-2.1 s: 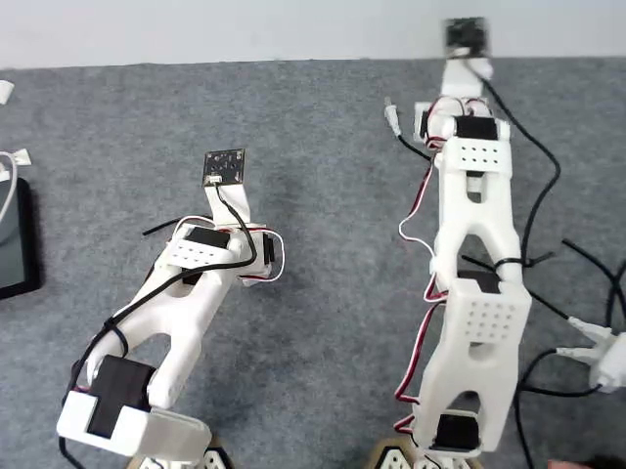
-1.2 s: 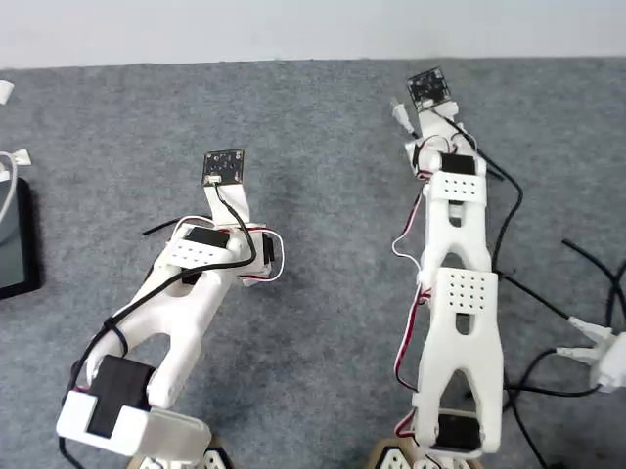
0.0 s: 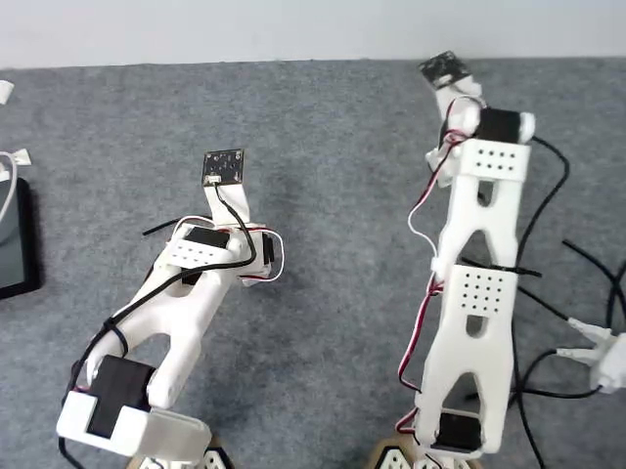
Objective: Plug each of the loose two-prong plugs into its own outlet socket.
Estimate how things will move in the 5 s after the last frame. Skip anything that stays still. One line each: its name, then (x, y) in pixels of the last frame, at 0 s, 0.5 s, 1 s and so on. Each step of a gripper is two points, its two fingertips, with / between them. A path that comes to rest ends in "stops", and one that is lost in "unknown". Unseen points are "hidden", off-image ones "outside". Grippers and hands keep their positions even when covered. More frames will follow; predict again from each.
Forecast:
white plug with black cord: hidden (452, 234) (418, 251) (376, 271) (350, 283) (350, 283) (356, 276) (363, 264) (360, 263) (371, 273) (368, 279)
right gripper: (454, 197)/(464, 191) (445, 241)/(460, 230) (426, 234)/(446, 219) (406, 213)/(429, 195) (396, 212)/(420, 194) (398, 255)/(420, 235) (401, 290)/(416, 270) (404, 285)/(413, 268) (396, 276)/(405, 258) (388, 265)/(394, 253) (389, 260)/(397, 248)

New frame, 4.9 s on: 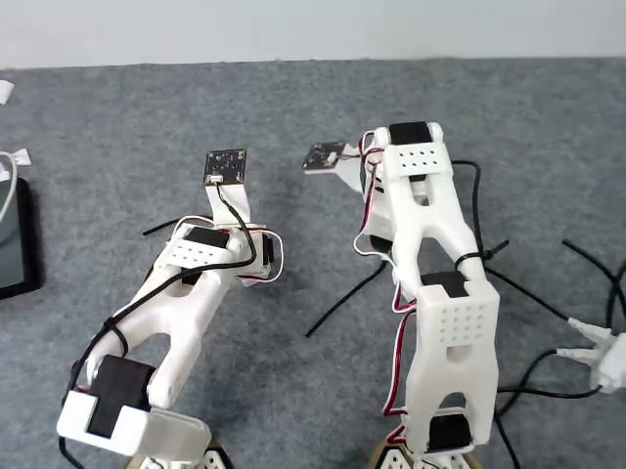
white plug with black cord: (367, 280) (374, 273) (367, 278) (361, 282) (358, 282) (356, 280) (353, 278) (354, 279) (357, 279) (360, 279) (363, 279)
left gripper: (225, 264)/(257, 264) (225, 264)/(257, 264) (225, 264)/(257, 264) (225, 264)/(257, 264) (225, 264)/(257, 264) (225, 264)/(257, 264) (224, 267)/(256, 269) (224, 268)/(256, 270) (219, 268)/(251, 270) (213, 269)/(245, 270) (207, 270)/(238, 270)
right gripper: (389, 259)/(395, 247) (385, 266)/(405, 249) (381, 278)/(394, 256) (376, 291)/(384, 262) (373, 293)/(376, 262) (370, 293)/(369, 260) (367, 287)/(369, 255) (368, 280)/(375, 250) (370, 281)/(376, 251) (372, 284)/(375, 253) (373, 288)/(375, 256)

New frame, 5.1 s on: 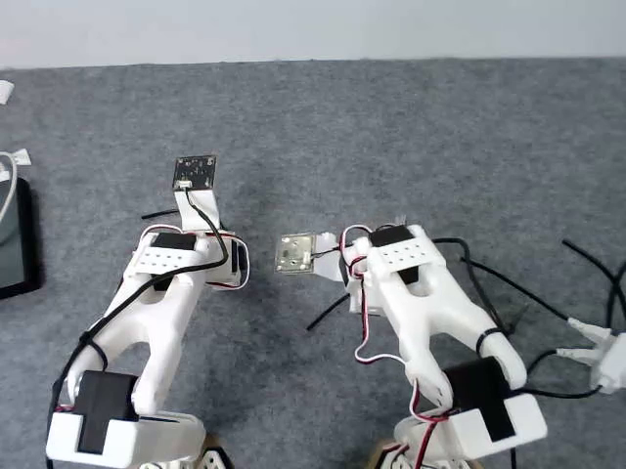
white plug with black cord: (364, 278) (364, 278) (366, 284) (370, 293) (331, 252) (331, 252) (328, 246) (322, 244) (332, 227) (350, 218) (364, 223)
right gripper: (374, 288)/(375, 256) (373, 288)/(370, 256) (372, 293)/(368, 267) (380, 282)/(383, 268) (389, 253)/(407, 243) (389, 250)/(402, 230) (386, 250)/(388, 226) (379, 251)/(378, 233) (373, 247)/(379, 232) (371, 257)/(386, 240) (371, 268)/(391, 250)

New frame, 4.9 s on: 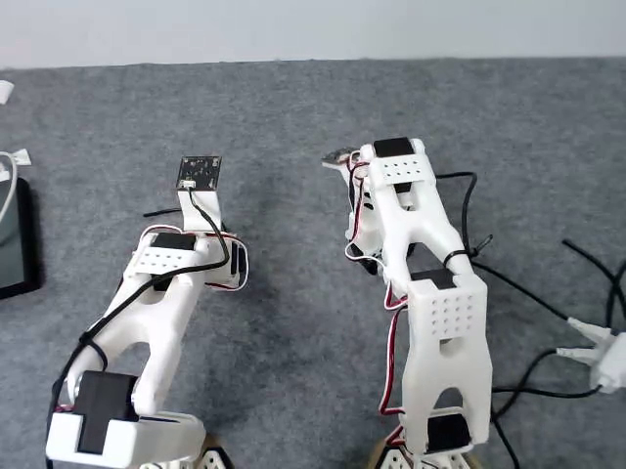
white plug with black cord: (364, 223) (364, 223) hidden (383, 221) hidden (384, 222) stops
right gripper: (372, 274)/(391, 254) (370, 258)/(390, 242) (370, 276)/(390, 259) (389, 256)/(406, 242) (378, 254)/(399, 239) (402, 234)/(425, 219) (396, 244)/(421, 229) (397, 240)/(422, 224) (389, 257)/(414, 240) stops

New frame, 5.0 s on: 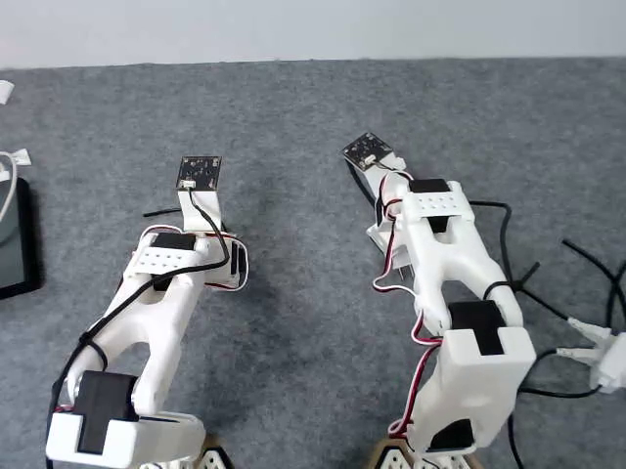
white plug with black cord: (384, 222) (385, 222) (396, 230) (367, 223) (295, 249) hidden hidden (305, 217) (282, 195) (262, 203) (255, 211)
left gripper: (205, 270)/(237, 272) (205, 270)/(237, 272) (203, 276)/(245, 285) (201, 270)/(237, 278) (201, 278)/(235, 301) (203, 290)/(237, 317) (205, 302)/(240, 334) (125, 283)/(164, 274) (106, 283)/(137, 266) (102, 283)/(129, 265) (102, 283)/(129, 265)
right gripper: (389, 258)/(411, 244) (393, 257)/(411, 246) (402, 266)/(421, 256) (380, 278)/(401, 268) (318, 305)/(337, 290) (304, 302)/(323, 286) (290, 299)/(309, 282) (280, 274)/(301, 267) (258, 256)/(280, 252) (241, 262)/(262, 258) (236, 269)/(257, 265)

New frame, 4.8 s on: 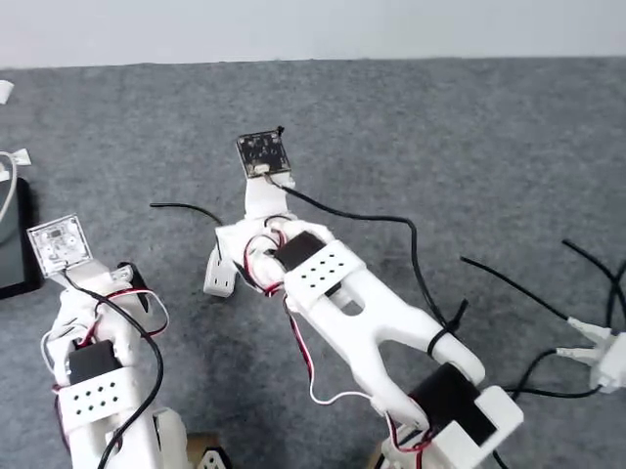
white plug with black cord: (259, 207) (249, 217) (249, 217) (242, 210) (228, 211) (226, 228) (229, 230) (231, 230) (260, 209) (383, 166) hidden
white outlet socket with black cord: (212, 252) (212, 252) (211, 252) (209, 252) (211, 257) (215, 266) (213, 270) (212, 273) (244, 261) (395, 226) (582, 259)
right gripper: (239, 266)/(260, 262) (232, 274)/(252, 270) (227, 270)/(247, 267) (220, 266)/(241, 263) (214, 272)/(234, 266) (214, 287)/(234, 279) (218, 293)/(238, 284) (221, 295)/(242, 286) (249, 279)/(270, 273) (393, 257)/(415, 257) (554, 301)/(575, 309)

